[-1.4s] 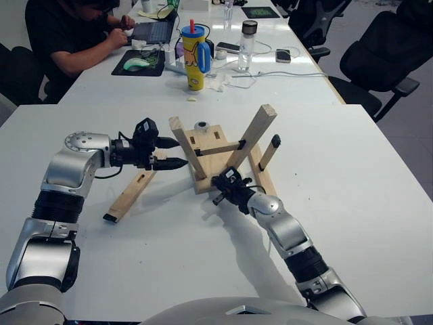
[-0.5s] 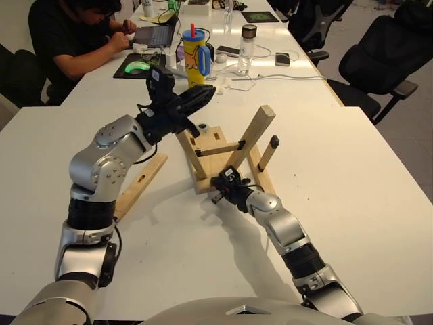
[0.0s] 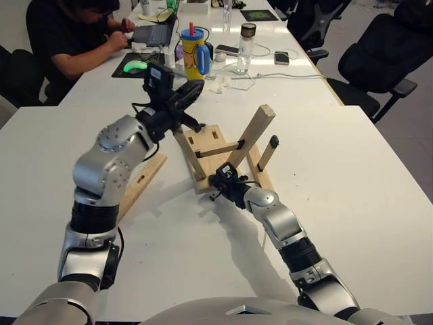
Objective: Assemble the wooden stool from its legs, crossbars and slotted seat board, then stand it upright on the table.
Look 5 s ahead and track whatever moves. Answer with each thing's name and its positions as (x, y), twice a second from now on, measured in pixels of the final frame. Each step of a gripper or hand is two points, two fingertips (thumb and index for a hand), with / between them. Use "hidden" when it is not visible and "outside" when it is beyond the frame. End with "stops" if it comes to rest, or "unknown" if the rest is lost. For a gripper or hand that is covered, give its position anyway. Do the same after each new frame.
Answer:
slotted wooden seat board: (209, 158) (204, 159) (199, 159) (194, 160) (192, 161) (188, 165) (183, 176) (198, 192) (212, 208) (205, 192) (208, 174)
wooden stool leg: (187, 148) (178, 148) (168, 148) (159, 148) (151, 148) (141, 147) (130, 145) (158, 143) (185, 142) (216, 123) (234, 114)
wooden stool leg: (250, 138) (241, 141) (233, 144) (226, 146) (219, 150) (206, 157) (173, 175) (163, 182) (154, 189) (160, 138) (179, 116)
black-tipped wooden crossbar: (219, 149) (210, 150) (201, 152) (194, 153) (186, 155) (174, 157) (151, 162) (164, 165) (177, 167) (190, 136) (206, 121)
left gripper: (204, 82)/(201, 80) (184, 110)/(181, 109) (164, 139)/(160, 137) (148, 165)/(144, 165) (170, 186)/(167, 184) (183, 204)/(181, 200) (165, 209)/(163, 205) (162, 224)/(160, 221) (160, 239)/(158, 236) (175, 177)/(172, 174) (184, 167)/(181, 165)
right gripper: (208, 179)/(211, 176) (201, 176)/(204, 173) (194, 172)/(197, 169) (199, 185)/(201, 182) (207, 156)/(208, 153) (206, 137)/(207, 134) (184, 158)/(185, 154) (213, 177)/(214, 173) (242, 196)/(243, 193) (226, 199)/(227, 196) (221, 181)/(223, 177)
hand on the left: (126, 37)/(128, 41) (126, 36)/(128, 40) (126, 35)/(128, 39) (124, 34)/(127, 38) (108, 26)/(113, 27) (94, 19)/(100, 19) (92, 18)/(99, 17) (94, 20)/(102, 19) (97, 22)/(104, 20) (112, 25)/(118, 28) (115, 25)/(120, 28)

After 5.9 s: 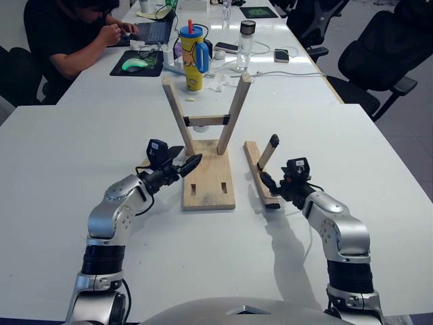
wooden stool leg: (262, 174) (262, 174) (265, 151) (272, 76) (241, 115) (232, 146) (208, 153) (163, 141) (157, 144) (166, 148) (178, 150)
black-tipped wooden crossbar: (269, 152) (269, 152) (283, 132) (329, 62) (297, 90) (281, 115) (251, 124) (198, 117) (189, 124) (198, 132) (209, 139)
left gripper: (202, 154)/(184, 146) (206, 152)/(187, 142) (208, 140)/(188, 128) (218, 119)/(203, 109) (219, 104)/(211, 100) (216, 108)/(209, 106) (195, 120)/(190, 116) (151, 116)/(149, 110) (149, 123)/(145, 116) (163, 130)/(158, 121) (179, 137)/(174, 126)
right gripper: (260, 172)/(282, 167) (253, 183)/(273, 178) (263, 165)/(278, 162) (271, 110)/(289, 108) (252, 151)/(265, 142) (247, 178)/(256, 165) (237, 196)/(245, 179) (222, 211)/(228, 189) (236, 201)/(239, 180) (234, 202)/(238, 182) (227, 207)/(233, 188)

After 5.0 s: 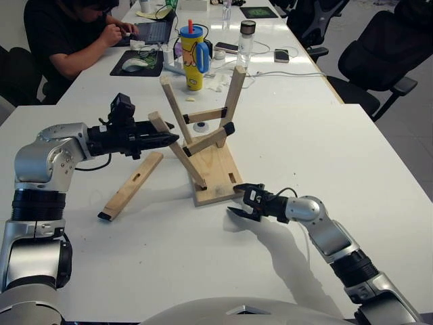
wooden stool leg: (231, 107) (241, 106) (243, 108) stops
wooden stool leg: (178, 114) (189, 110) (190, 108) stops
black-tipped wooden crossbar: (205, 116) (215, 112) stops
wooden stool leg: (178, 150) (188, 156) (179, 152) (176, 153) (173, 152) stops
black-tipped wooden crossbar: (209, 139) (223, 154) (214, 155) (211, 155) (208, 155) stops
wooden stool leg: (132, 186) (132, 186) (132, 186) (131, 186) (129, 171) (134, 129) (178, 71) (270, 153) (265, 165) (263, 166) (261, 167)
left gripper: (179, 137)/(174, 126) (196, 158)/(191, 140) (170, 169)/(160, 153) (134, 184)/(116, 170) (131, 183)/(116, 174) (135, 139)/(122, 130) (182, 73)/(169, 58) (245, 190)/(235, 172) (239, 198)/(231, 179) (234, 197)/(227, 178) (230, 196)/(223, 177)
right gripper: (227, 207)/(233, 188) (226, 202)/(233, 184) (217, 204)/(225, 186) (215, 205)/(223, 186) (213, 201)/(222, 183) (225, 191)/(236, 175) (270, 166)/(270, 153) (295, 137)/(278, 122) (288, 143)/(277, 135) (283, 147)/(275, 138) (277, 150)/(274, 140)
hand on the left: (115, 25)/(120, 28) (116, 27)/(121, 30) (110, 25)/(115, 28) (100, 23)/(106, 25) (92, 21)/(99, 19) (94, 19)/(101, 17) (95, 22)/(103, 19) (99, 23)/(108, 20) stops

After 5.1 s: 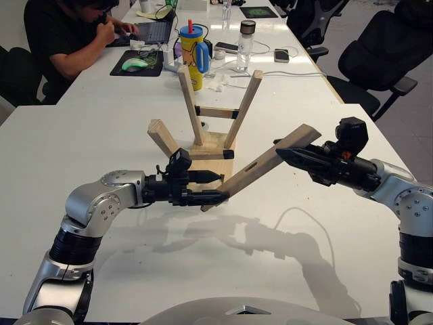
slotted wooden seat board: (208, 165) (208, 165) (208, 165) (208, 165) (204, 165) (202, 164) stops
wooden stool leg: (171, 150) (171, 150) (171, 150) (170, 150) (164, 150) (161, 149) (160, 148) (159, 145) stops
black-tipped wooden crossbar: (206, 155) (206, 155) (206, 155) (206, 155) (200, 156) (196, 155) (195, 155) (193, 153) stops
wooden stool leg: (260, 167) (264, 156) (255, 150) (244, 150) (233, 152) (229, 152) (228, 152) stops
left gripper: (229, 196)/(223, 177) (216, 204)/(207, 185) (214, 207)/(205, 188) (215, 207)/(206, 188) (218, 205)/(208, 186) (215, 180)/(196, 155) (212, 148)/(200, 121) (193, 111)/(164, 91) (191, 145)/(168, 132) (195, 185)/(181, 179) (197, 184)/(184, 177)
right gripper: (276, 150)/(274, 141) (270, 146)/(273, 135) (258, 145)/(260, 131) (242, 148)/(245, 132) (229, 151)/(231, 134) (224, 151)/(226, 135) (222, 150)/(225, 134) (219, 152)/(225, 135) (250, 90)/(256, 79) (265, 39)/(269, 33) (209, 65)/(212, 62)
hand on the left: (100, 24)/(110, 21) (101, 25)/(110, 22) (101, 25)/(111, 22) (101, 25)/(111, 23) (98, 27)/(108, 25) (99, 28)/(109, 25) (101, 30)/(110, 28) (104, 28)/(111, 28) (109, 30)/(115, 33) (114, 34)/(120, 39) (119, 37)/(124, 42)

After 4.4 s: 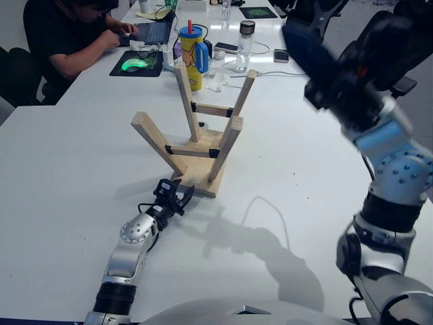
slotted wooden seat board: (201, 161) (201, 161) (203, 161) (206, 161) (213, 160) (215, 159) (217, 157) (220, 156) (224, 155) (229, 153) (234, 152)
wooden stool leg: (239, 108) (239, 109) (241, 108) (246, 110) (255, 110) (256, 109) (256, 107) (257, 104) (260, 102) (263, 99) (262, 96)
wooden stool leg: (187, 102) (188, 103) (190, 102) (196, 101) (204, 100) (205, 99) (206, 98) (207, 97) (210, 97) stops
black-tipped wooden crossbar: (212, 110) (212, 110) (215, 110) (220, 110) (227, 110) (228, 110) (229, 108) (231, 106) (234, 104) (237, 103) (238, 102)
wooden stool leg: (159, 143) (160, 143) (161, 142) (163, 140) (168, 136) (171, 136) (176, 135) (182, 134) (191, 135) (200, 135) (209, 136)
black-tipped wooden crossbar: (193, 152) (193, 152) (193, 151) (194, 150) (197, 148) (200, 147) (206, 144) (212, 143) (220, 142) (228, 141) (240, 139)
wooden stool leg: (225, 148) (225, 149) (226, 149) (226, 149) (229, 149) (232, 147) (237, 144) (245, 141) (254, 138) (264, 136) (273, 132)
left gripper: (194, 186)/(181, 179) (196, 185)/(183, 178) (200, 181)/(187, 174) (201, 179)/(188, 173) (203, 177)/(190, 171) (205, 178)/(192, 171) (209, 181)/(195, 174) (205, 178)/(193, 170) (191, 163)/(182, 158) (177, 148)/(171, 146) (156, 135)/(151, 134)
right gripper: (282, 28)/(287, 22) (196, 81)/(200, 77) (218, 53)/(222, 50) (202, 76)/(206, 73) (236, 68)/(239, 65) (259, 84)/(263, 81) (238, 129)/(241, 126) (228, 153)/(231, 149) (235, 145)/(238, 142) (242, 138)/(245, 134) (312, 65)/(317, 63)
hand on the left: (114, 33)/(119, 38) (118, 37)/(122, 43) (120, 36)/(124, 40) (116, 33)/(121, 38) (108, 27)/(114, 29) (101, 26)/(107, 24) (102, 27)/(109, 25) (105, 28)/(112, 27) (110, 29)/(116, 30) (115, 30)/(121, 33) (116, 30)/(121, 35)

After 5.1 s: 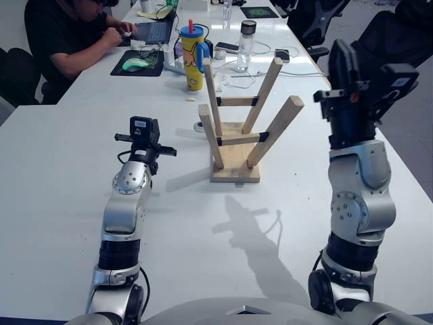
slotted wooden seat board: (235, 152) (236, 150) (230, 160) (216, 177) (210, 183) (211, 184) (214, 181) (225, 171) (236, 161) (239, 160) (239, 160)
wooden stool leg: (262, 95) (259, 90) (270, 107) (270, 142) (265, 159) (265, 164) (264, 156) (255, 125) (239, 105) (233, 103) (233, 103)
wooden stool leg: (212, 97) (209, 97) (218, 101) (230, 115) (235, 123) (239, 125) (240, 121) (235, 122) (228, 137) (224, 137) (224, 137)
black-tipped wooden crossbar: (237, 102) (234, 99) (242, 109) (244, 133) (243, 145) (246, 148) (247, 142) (242, 128) (233, 124) (228, 123) (228, 123)
wooden stool leg: (211, 136) (204, 138) (192, 138) (171, 135) (164, 134) (168, 134) (170, 132) (174, 138) (181, 157) (181, 163) (181, 163)
black-tipped wooden crossbar: (242, 139) (235, 137) (221, 146) (188, 151) (172, 151) (175, 151) (176, 146) (181, 139) (185, 145) (185, 149) (185, 149)
wooden stool leg: (275, 131) (268, 127) (253, 145) (204, 168) (178, 176) (178, 176) (177, 168) (180, 141) (186, 125) (185, 129) (185, 129)
left gripper: (150, 132)/(145, 131) (183, 135)/(178, 133) (178, 147)/(174, 145) (168, 179)/(165, 176) (170, 199)/(167, 196) (172, 206)/(169, 202) (175, 207)/(172, 203) (183, 191)/(181, 187) (194, 176)/(189, 170) (211, 194)/(202, 178) (220, 195)/(204, 173)
right gripper: (335, 41)/(340, 40) (291, 91)/(295, 88) (264, 136)/(267, 133) (218, 168)/(220, 165) (210, 183)/(212, 179) (241, 190)/(244, 187) (263, 188)/(265, 184) (272, 161)/(275, 158) (279, 144)/(283, 142) (281, 164)/(285, 162) (276, 165)/(280, 163)
hand on the left: (116, 30)/(121, 35) (116, 30)/(121, 34) (114, 30)/(120, 34) (114, 30)/(119, 35) (115, 30)/(120, 35) (116, 30)/(121, 35) (110, 25)/(117, 30) (99, 19)/(111, 25) (101, 20)/(113, 26) (102, 21)/(114, 26) (104, 24)/(114, 25)
hand on the right: (127, 32)/(136, 30) (128, 32)/(136, 30) (127, 32)/(136, 31) (127, 32)/(135, 31) (127, 33)/(136, 31) (128, 33)/(137, 32) (129, 33)/(138, 31) (124, 30)/(133, 28) (114, 24)/(122, 25) (106, 20)/(115, 24) (105, 20)/(114, 23)

